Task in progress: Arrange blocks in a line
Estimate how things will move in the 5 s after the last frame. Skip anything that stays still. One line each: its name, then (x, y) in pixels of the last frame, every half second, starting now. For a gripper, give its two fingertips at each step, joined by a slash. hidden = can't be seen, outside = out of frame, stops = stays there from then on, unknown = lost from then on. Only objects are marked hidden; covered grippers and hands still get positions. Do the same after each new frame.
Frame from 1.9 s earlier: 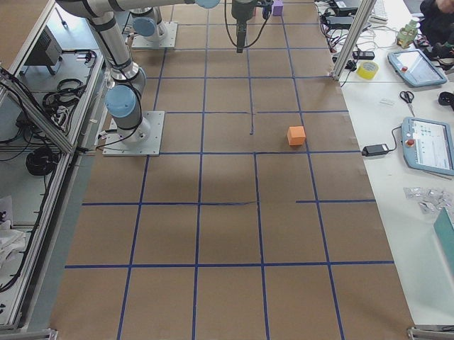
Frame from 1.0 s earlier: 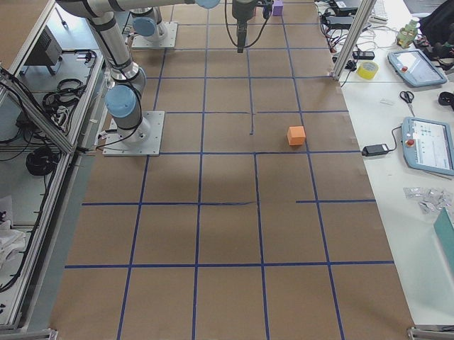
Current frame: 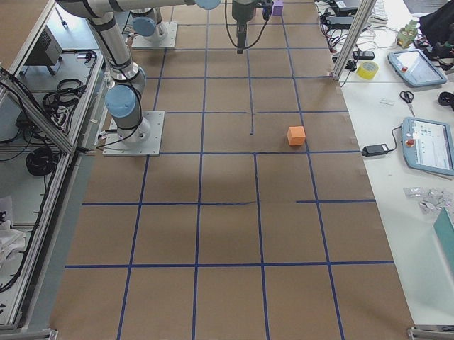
robot's right gripper: (240, 39)/(240, 54) (241, 40)/(240, 55) (242, 46)/(241, 60) (249, 63)/(250, 79) (271, 84)/(276, 98) (283, 104)/(288, 119) (287, 120)/(292, 135) (288, 126)/(293, 141) (291, 128)/(295, 143) (294, 131)/(298, 142) (298, 121)/(300, 131)

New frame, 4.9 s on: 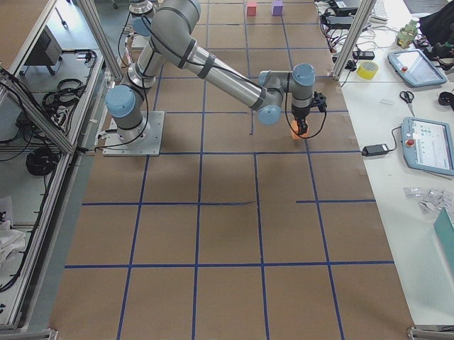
orange block: (299, 130) (291, 104) (283, 79) (278, 67) stops
robot's left gripper: outside outside outside outside outside outside outside outside outside (266, 3)/(267, 11) (279, 31)/(278, 38)
robot's right gripper: (298, 125)/(300, 135) (291, 86)/(292, 95) (281, 67)/(281, 75) (277, 63)/(277, 71) (275, 65)/(275, 72) (275, 66)/(275, 73) (277, 60)/(277, 72) (278, 48)/(278, 60) (278, 42)/(279, 55) (270, 44)/(271, 58) (267, 41)/(268, 55)

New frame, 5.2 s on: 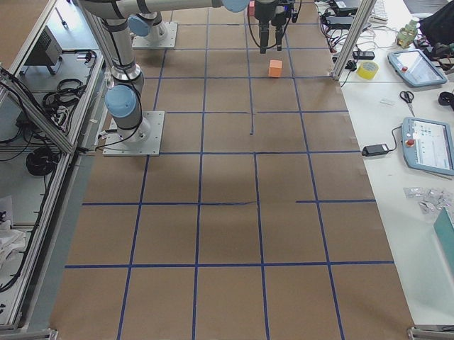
orange block: (275, 68) (275, 68) (275, 68) (277, 63) (280, 53) hidden hidden hidden hidden hidden hidden
robot's left gripper: (281, 42)/(280, 50) (282, 55)/(281, 63) (279, 63)/(278, 71) (279, 66)/(278, 72) (283, 51)/(283, 56) (283, 21)/(284, 25) (274, 4)/(275, 8) outside/(273, 4) (270, 1)/(272, 5) (270, 5)/(271, 8) (269, 8)/(269, 11)

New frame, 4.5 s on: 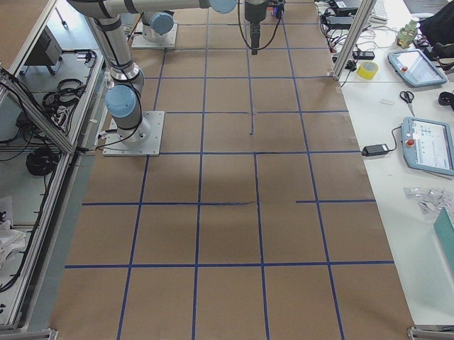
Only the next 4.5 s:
robot's left gripper: (270, 5)/(271, 8) (269, 8)/(269, 11) (268, 8)/(269, 12) (267, 6)/(267, 10) (267, 7)/(268, 10) (266, 9)/(268, 13) (266, 10)/(267, 13) (266, 3)/(268, 9) outside outside

